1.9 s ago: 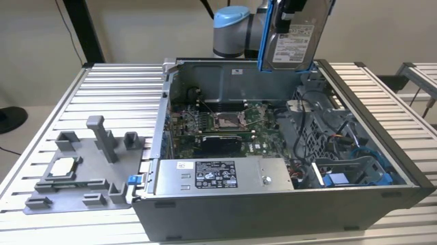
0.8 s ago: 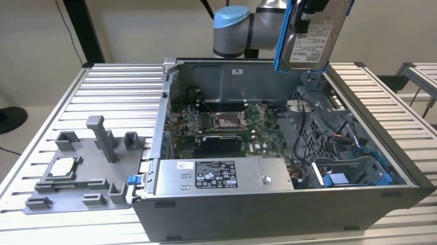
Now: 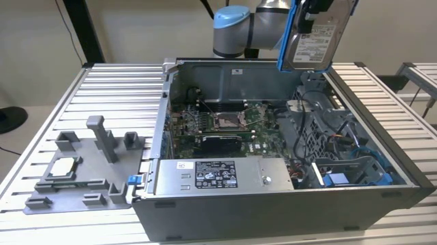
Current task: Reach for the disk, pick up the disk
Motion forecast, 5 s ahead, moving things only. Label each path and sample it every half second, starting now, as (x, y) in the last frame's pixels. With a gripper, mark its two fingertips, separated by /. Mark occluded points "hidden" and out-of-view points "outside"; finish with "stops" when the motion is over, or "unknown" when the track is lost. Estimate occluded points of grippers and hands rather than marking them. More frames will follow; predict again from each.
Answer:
hard disk in blue caddy: (318, 31) (319, 31) (323, 31) (324, 31) (324, 31) (324, 31) (326, 33) (328, 34) (330, 35) (333, 37) (334, 38)
gripper: (297, 38)/(297, 38) (298, 38)/(298, 38) (303, 38)/(303, 38) (303, 38)/(303, 38) (303, 38)/(303, 38) (304, 39)/(304, 39) (305, 40)/(305, 40) (307, 42)/(307, 42) (309, 43)/(309, 43) (310, 44)/(310, 44) (312, 45)/(312, 45)

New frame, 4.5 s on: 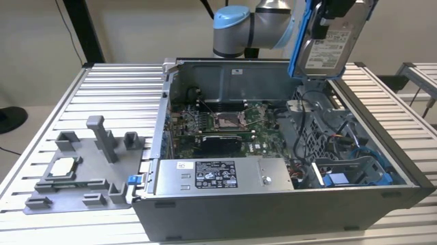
hard disk in blue caddy: (333, 37) (334, 38) (335, 39) (336, 40) (338, 41) (339, 42) (340, 44) (342, 45) (343, 47) (345, 48) (346, 50)
gripper: (310, 44)/(310, 44) (312, 45)/(312, 45) (313, 46)/(313, 46) (314, 48)/(314, 48) (315, 49)/(315, 49) (316, 50)/(316, 50) (318, 51)/(318, 51) (320, 53)/(320, 53) (321, 55)/(321, 55) (322, 57)/(322, 57) (324, 59)/(324, 59)

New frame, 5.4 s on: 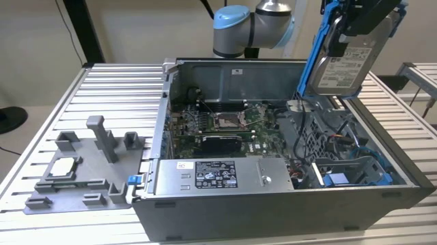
hard disk in blue caddy: (348, 52) (351, 54) (353, 57) (356, 59) (361, 63) (367, 68) (373, 72) (379, 77) (387, 83) (395, 88) (403, 94)
gripper: (325, 61)/(325, 61) (327, 63)/(327, 63) (328, 66)/(328, 66) (331, 69)/(331, 69) (333, 73)/(333, 73) (337, 78)/(337, 78) (343, 83)/(343, 83) (350, 88)/(350, 88) (357, 94)/(357, 94) (364, 101)/(364, 101) (371, 106)/(371, 106)

